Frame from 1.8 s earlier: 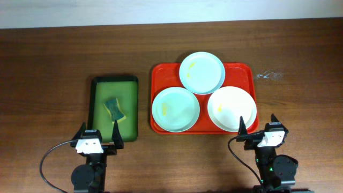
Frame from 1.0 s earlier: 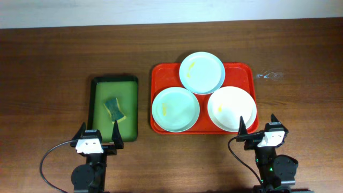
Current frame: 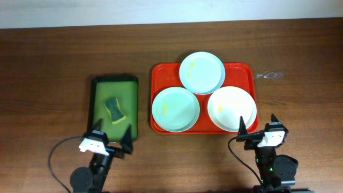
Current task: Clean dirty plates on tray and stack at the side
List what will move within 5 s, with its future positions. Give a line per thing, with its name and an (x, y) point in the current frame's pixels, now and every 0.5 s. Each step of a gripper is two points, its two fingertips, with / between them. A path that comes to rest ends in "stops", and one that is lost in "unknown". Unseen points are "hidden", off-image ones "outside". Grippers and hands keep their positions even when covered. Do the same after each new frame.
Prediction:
green and yellow sponge: (115, 110) (115, 110) (115, 110) (115, 110) (115, 110) (114, 111) (113, 112) (110, 108) (105, 101) (103, 95) (111, 91)
robot's left gripper: (100, 119)/(127, 123) (98, 100)/(127, 106) (89, 106)/(116, 94) (101, 105)/(119, 97) (107, 109)/(119, 104) (110, 107)/(116, 105) (102, 113)/(123, 104) (102, 123)/(122, 115) (105, 118)/(116, 114) (99, 91)/(99, 91) (104, 94)/(104, 94)

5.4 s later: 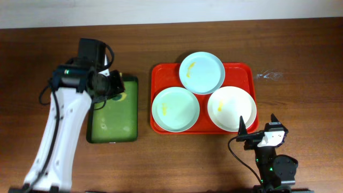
green and yellow sponge: (120, 88) (181, 102) (183, 107) (182, 107) (182, 107) (182, 107) (183, 107) (184, 107) (184, 107) (184, 108) (173, 110)
robot's left gripper: (116, 91)/(116, 91) (185, 108)/(185, 108) (148, 96)/(175, 91) (121, 106)/(150, 100) (120, 108)/(149, 102) (121, 107)/(150, 101) (125, 106)/(154, 99) (155, 102)/(164, 101) (174, 104)/(183, 103) (183, 106)/(190, 106) (176, 109)/(176, 109)
robot's right gripper: (241, 116)/(272, 113) (241, 116)/(272, 113) (241, 116)/(272, 113) (211, 138)/(231, 115) (215, 111)/(243, 105) (200, 103)/(207, 102) (199, 106)/(202, 106) stops

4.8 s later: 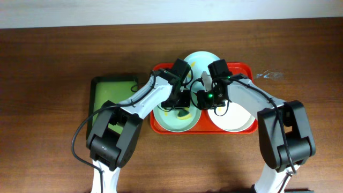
green and yellow sponge: (183, 109) (171, 107) (169, 105) (159, 110) (158, 112) (143, 110) (123, 106) (116, 105) stops
pale green plate: (177, 109) (177, 109) (176, 109) (175, 109) (175, 109) (188, 96) (204, 80) (228, 75) (257, 80) (280, 83) (280, 83)
robot's left gripper: (182, 107)/(184, 107) (157, 102)/(157, 102) (171, 106)/(171, 106) (173, 100)/(173, 100) (154, 113)/(154, 113) (129, 97)/(129, 97) (112, 101)/(112, 101) stops
robot's right gripper: (201, 106)/(201, 106) (200, 106)/(201, 106) (200, 106)/(201, 106) (199, 106)/(200, 106) (199, 106)/(200, 106) (205, 90)/(205, 90) (202, 65)/(202, 65) (218, 73)/(218, 73) (315, 73)/(316, 73) (302, 57)/(317, 66) (215, 62)/(232, 65)

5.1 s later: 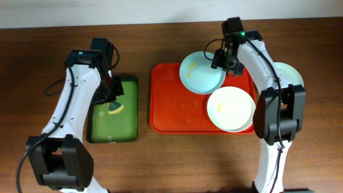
green and yellow sponge: (115, 105) (115, 105) (115, 105) (143, 96) (166, 91) (160, 99) (163, 103) (155, 94) (145, 86) (129, 89) (113, 93)
light blue plate: (202, 73) (197, 76) (182, 85) (177, 91) (175, 95) (175, 95) (176, 94) (184, 87) (194, 79) (225, 71) (256, 63)
robot's left gripper: (111, 101)/(111, 101) (111, 101)/(111, 101) (112, 100)/(112, 100) (122, 92)/(122, 92) (175, 88)/(175, 88) (157, 93)/(157, 93) (155, 99)/(155, 99) (167, 95)/(167, 95) (131, 77)/(131, 77) (107, 90)/(107, 90) (107, 88)/(107, 88)
robot's right gripper: (217, 66)/(233, 69) (216, 77)/(229, 80) (199, 86)/(204, 86) (199, 89)/(199, 89) (199, 93)/(199, 93) (198, 93)/(198, 93) (198, 93)/(198, 93) (198, 92)/(198, 92) (217, 65)/(217, 65) (193, 41)/(193, 41) (279, 58)/(279, 58)

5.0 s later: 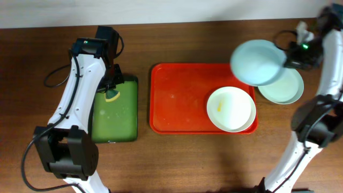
green and yellow sponge: (112, 93) (112, 93) (112, 93) (112, 93) (116, 92) (137, 89) (156, 88) (163, 99) (167, 100) (159, 104) (121, 99)
light blue plate: (258, 63) (280, 81) stops
white plate: (232, 109) (232, 109) (232, 109) (231, 109) (227, 108) (211, 103) (197, 100) (186, 103) (180, 103) (183, 101) (195, 87)
robot's left gripper: (107, 88)/(107, 88) (107, 88)/(107, 88) (107, 88)/(107, 88) (107, 88)/(107, 88) (108, 87)/(108, 87) (115, 86)/(115, 86) (164, 86)/(164, 86) (176, 99)/(176, 99) (175, 97)/(175, 97) (157, 102)/(157, 102) (109, 99)/(109, 99)
robot's right gripper: (287, 60)/(287, 60) (302, 75)/(317, 85) (232, 90)/(248, 85) (242, 99)/(259, 95) (242, 116)/(261, 114) (238, 107)/(247, 108) (212, 101)/(212, 101) (206, 102)/(207, 102) (205, 102)/(205, 102) (204, 102)/(204, 102) (216, 76)/(216, 76)

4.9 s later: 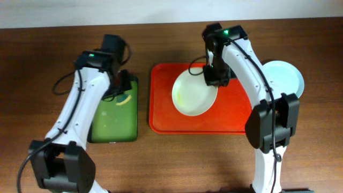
green and yellow sponge: (123, 96) (114, 107) stops
white plate: (195, 92) (195, 69) (218, 56) (284, 64) (280, 81) stops
robot's left gripper: (118, 91)/(118, 91) (102, 111)/(117, 104) (93, 101)/(119, 90) (93, 101)/(119, 90) (93, 101)/(119, 90) (93, 101)/(119, 90) (94, 101)/(119, 90) (94, 101)/(119, 90) (94, 101)/(119, 90) (94, 101)/(119, 90) (87, 99)/(115, 91)
robot's right gripper: (215, 84)/(216, 84) (200, 61)/(200, 61) (226, 44)/(227, 44) (330, 66)/(330, 66) (293, 78)/(318, 93) (236, 121)/(274, 117) (238, 132)/(274, 124) (236, 118)/(268, 111) (233, 119)/(263, 111) (236, 118)/(266, 112) (236, 118)/(266, 112)

